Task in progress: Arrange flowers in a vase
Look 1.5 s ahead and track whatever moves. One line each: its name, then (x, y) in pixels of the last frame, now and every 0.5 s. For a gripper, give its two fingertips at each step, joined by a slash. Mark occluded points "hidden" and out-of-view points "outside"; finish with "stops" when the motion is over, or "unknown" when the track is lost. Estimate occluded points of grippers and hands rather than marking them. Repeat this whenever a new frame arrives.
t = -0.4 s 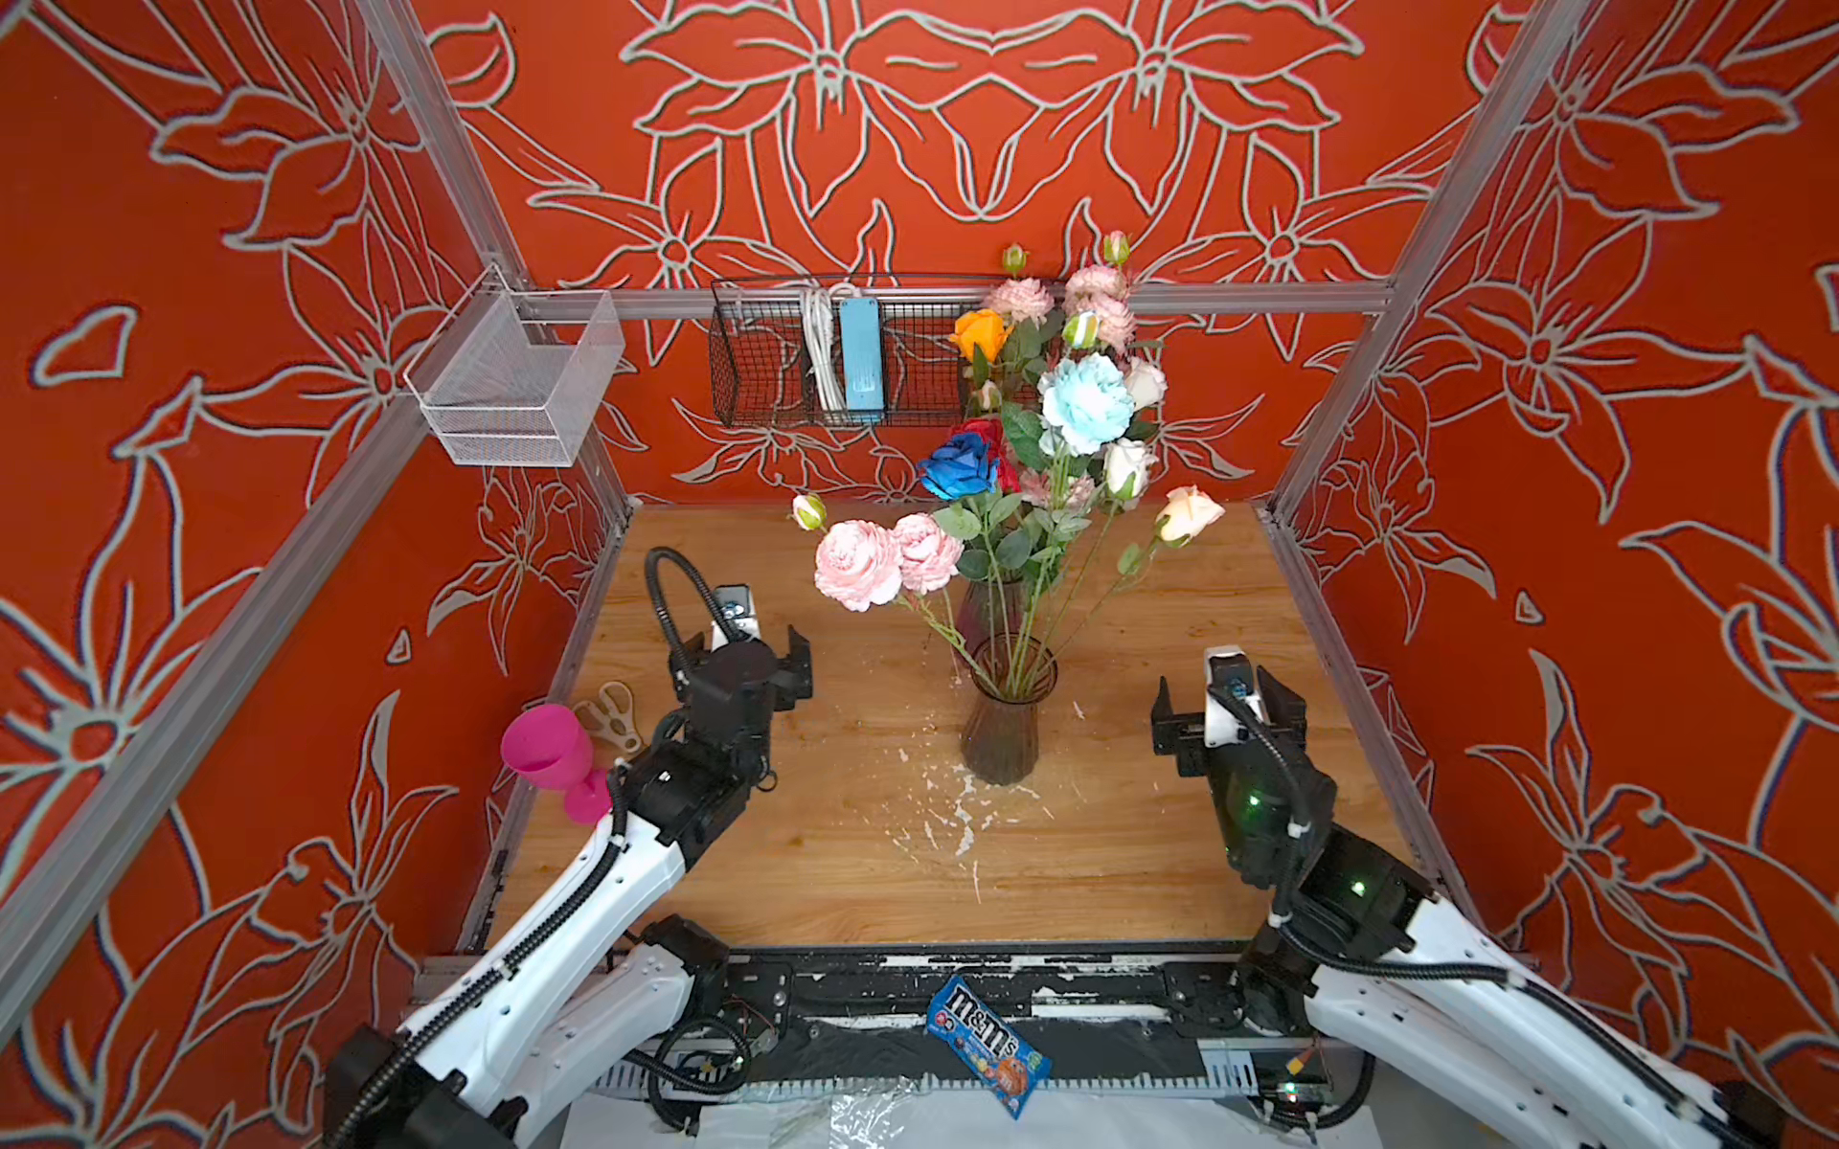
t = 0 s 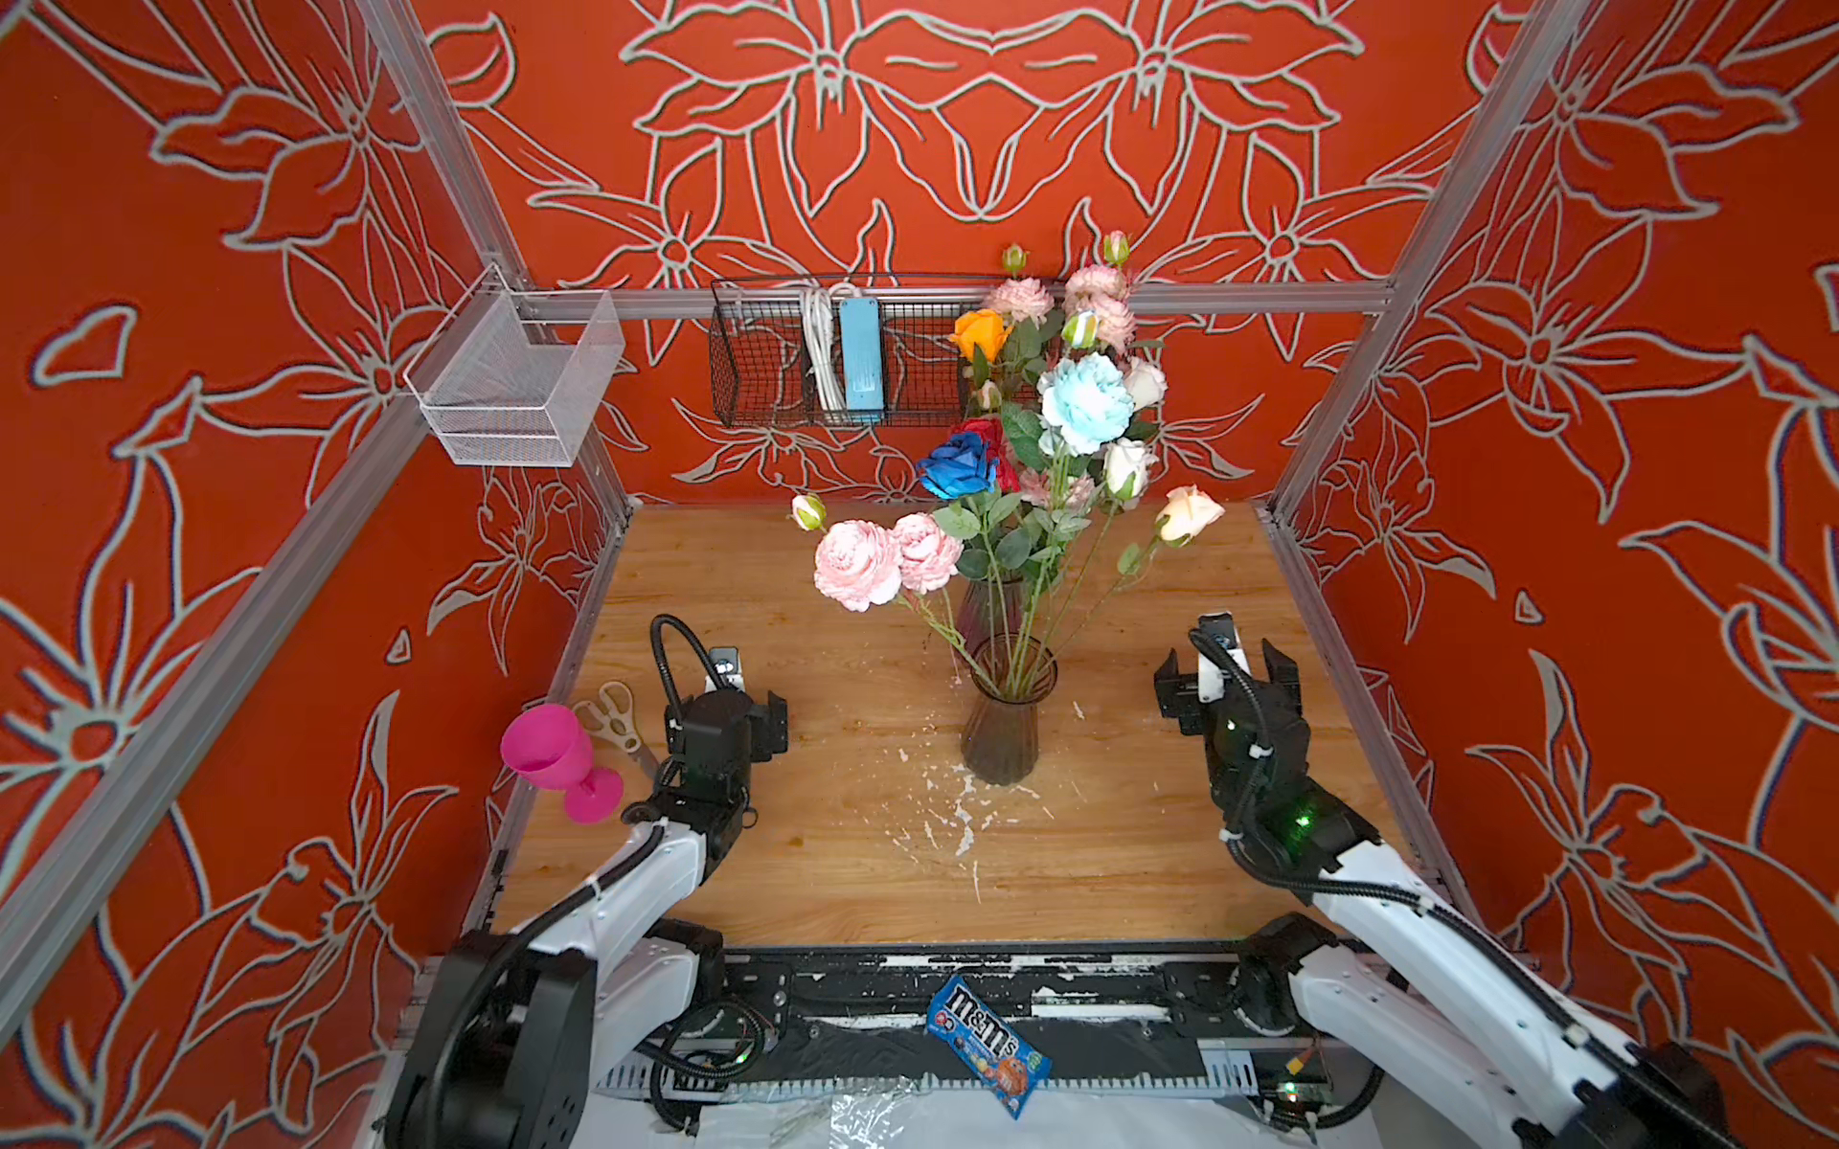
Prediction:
robot's right gripper: (1177, 649)/(1261, 643) (1160, 695)/(1231, 689) (1181, 662)/(1250, 668) (1177, 661)/(1246, 667)

